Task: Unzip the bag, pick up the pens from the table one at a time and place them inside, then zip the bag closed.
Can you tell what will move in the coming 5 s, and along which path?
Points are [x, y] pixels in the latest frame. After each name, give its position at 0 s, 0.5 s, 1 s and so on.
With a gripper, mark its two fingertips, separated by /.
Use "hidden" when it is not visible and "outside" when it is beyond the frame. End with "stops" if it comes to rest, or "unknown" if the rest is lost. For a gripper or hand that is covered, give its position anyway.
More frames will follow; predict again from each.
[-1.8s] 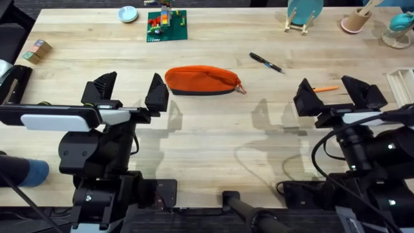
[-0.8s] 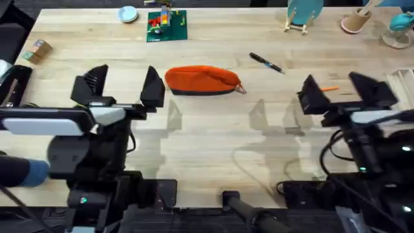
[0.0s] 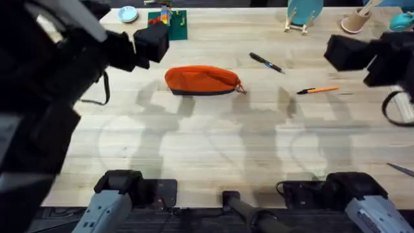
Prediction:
robot's left gripper: [111, 7]/[157, 20] [134, 17]/[166, 36] [129, 13]/[154, 37] [138, 23]/[157, 44] [137, 21]/[158, 45] [151, 29]/[167, 54] [166, 44]/[178, 66] [178, 56]/[188, 78] [175, 60]/[186, 82] [179, 68]/[182, 75] [181, 71]/[181, 71]
robot's right gripper: [336, 36]/[383, 34] [325, 16]/[368, 14] [322, 18]/[364, 16] stops

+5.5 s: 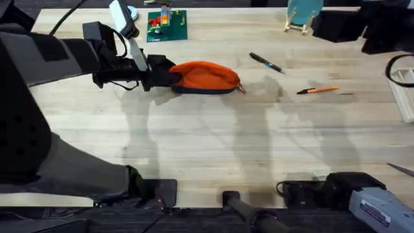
robot's right gripper: [317, 20]/[355, 18] [288, 38]/[317, 37] [270, 52]/[290, 44] [261, 59]/[275, 47] [261, 61]/[274, 49] [261, 69]/[273, 48] [260, 73]/[270, 50] [256, 80]/[264, 57] [245, 90]/[250, 69] [240, 92]/[244, 71] [236, 92]/[238, 76]

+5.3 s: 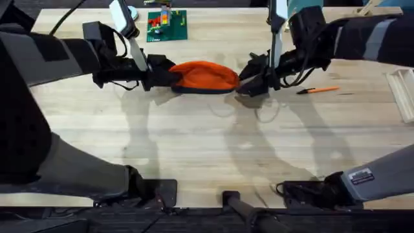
robot's right gripper: [236, 88]/[238, 80] [237, 84]/[237, 84] [237, 83]/[237, 83] [236, 88]/[240, 67] [238, 82]/[245, 61] [238, 82]/[246, 61] [240, 87]/[244, 63] [237, 94]/[239, 70] [233, 95]/[234, 71] [234, 88]/[234, 75] [236, 81]/[236, 80]

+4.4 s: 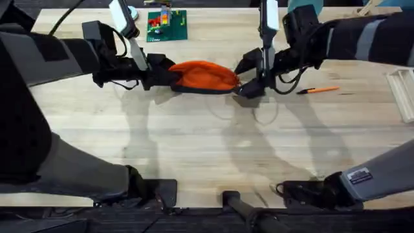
robot's right gripper: [233, 89]/[234, 74] [235, 82]/[236, 79] [237, 79]/[237, 79] [238, 77]/[238, 77] [242, 71]/[242, 71] [243, 69]/[243, 69] [242, 67]/[242, 67] [237, 66]/[237, 66] [228, 63]/[228, 63] [221, 60]/[221, 60] [211, 61]/[211, 61]

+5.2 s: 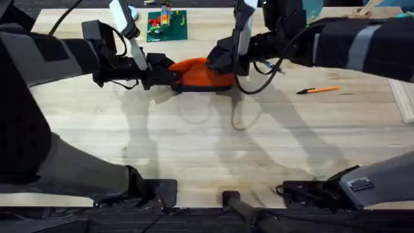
robot's left gripper: [180, 70]/[180, 70] [180, 70]/[180, 70] [179, 70]/[180, 70] [180, 70]/[180, 70] [180, 70]/[180, 70] [180, 70]/[180, 70] [180, 70]/[180, 70] [172, 62]/[181, 77] [149, 43]/[169, 68] [140, 45]/[166, 68] [145, 60]/[171, 82]
robot's right gripper: [206, 62]/[206, 62] [198, 58]/[198, 58] [188, 61]/[188, 61] [175, 65]/[175, 65] [177, 64]/[178, 60] [177, 61]/[188, 37] [184, 53]/[196, 33] [191, 49]/[204, 31] [194, 47]/[207, 29] [204, 41]/[218, 22] [212, 55]/[227, 36]

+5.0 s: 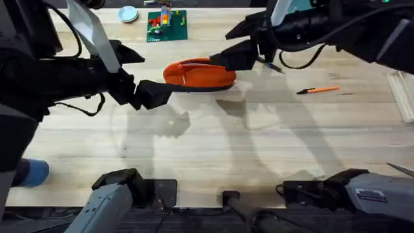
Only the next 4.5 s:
robot's right gripper: [212, 55]/[227, 36] [217, 42]/[233, 19] [225, 31]/outside [216, 48]/[230, 21] [211, 57]/[222, 30] [213, 53]/[221, 33] [217, 43]/[217, 43] [214, 45]/[215, 45] [210, 57]/[210, 57] [210, 68]/[210, 68]

